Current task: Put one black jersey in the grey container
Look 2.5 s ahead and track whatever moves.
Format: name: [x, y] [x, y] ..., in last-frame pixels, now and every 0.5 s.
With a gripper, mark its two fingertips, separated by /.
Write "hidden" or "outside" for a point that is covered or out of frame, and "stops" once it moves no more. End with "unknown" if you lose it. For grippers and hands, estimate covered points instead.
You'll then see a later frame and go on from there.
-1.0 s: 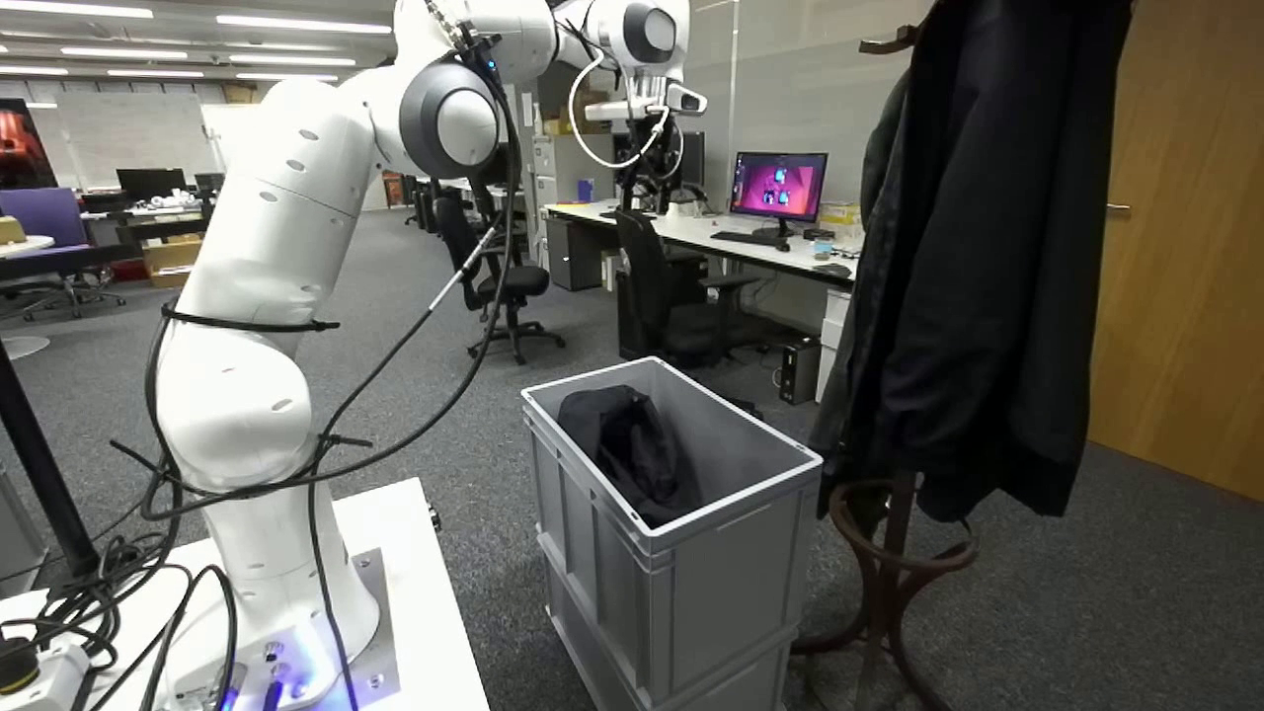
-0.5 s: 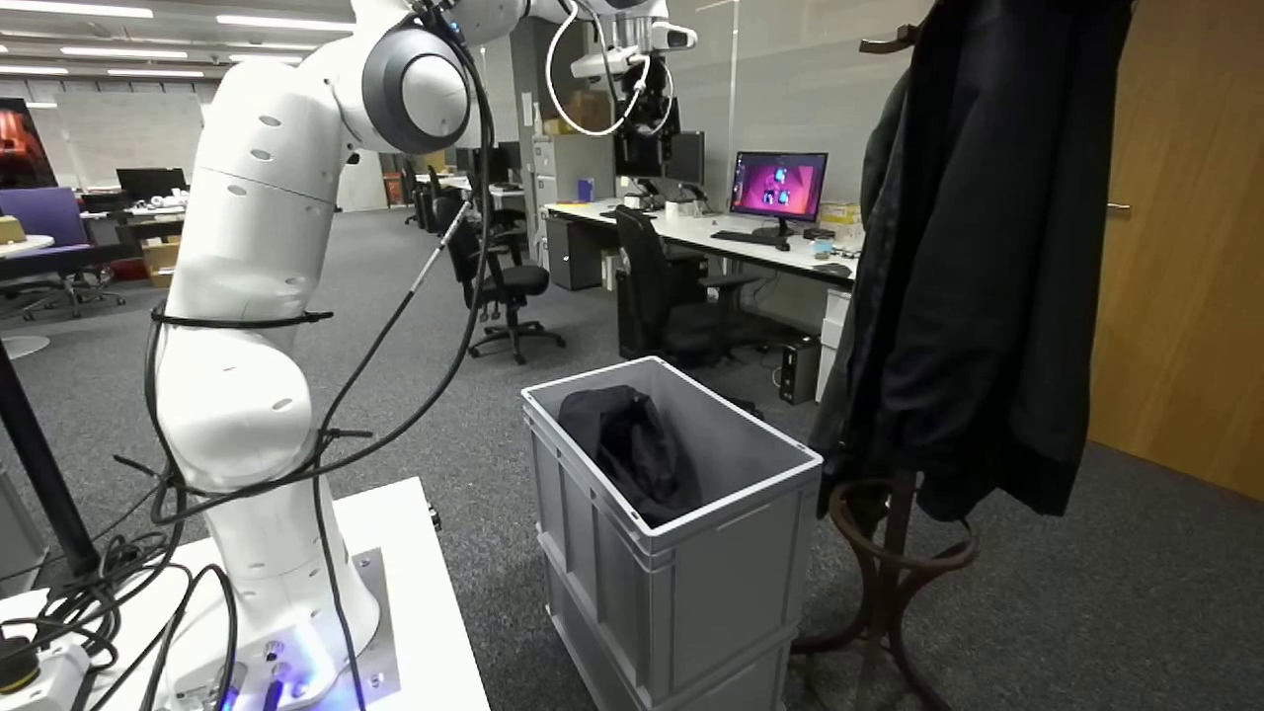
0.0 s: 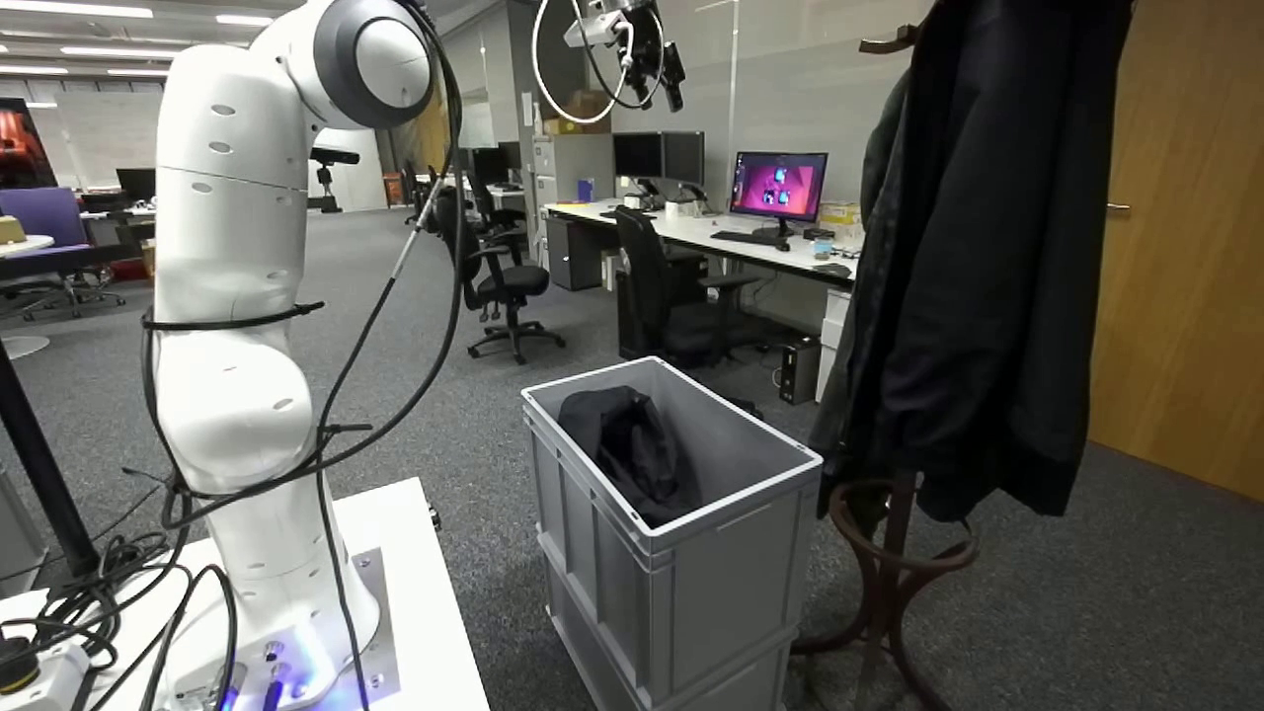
gripper: [679, 110]/[650, 109] [689, 86]/[663, 84] [685, 72]/[663, 67] [672, 77]/[654, 69] stops

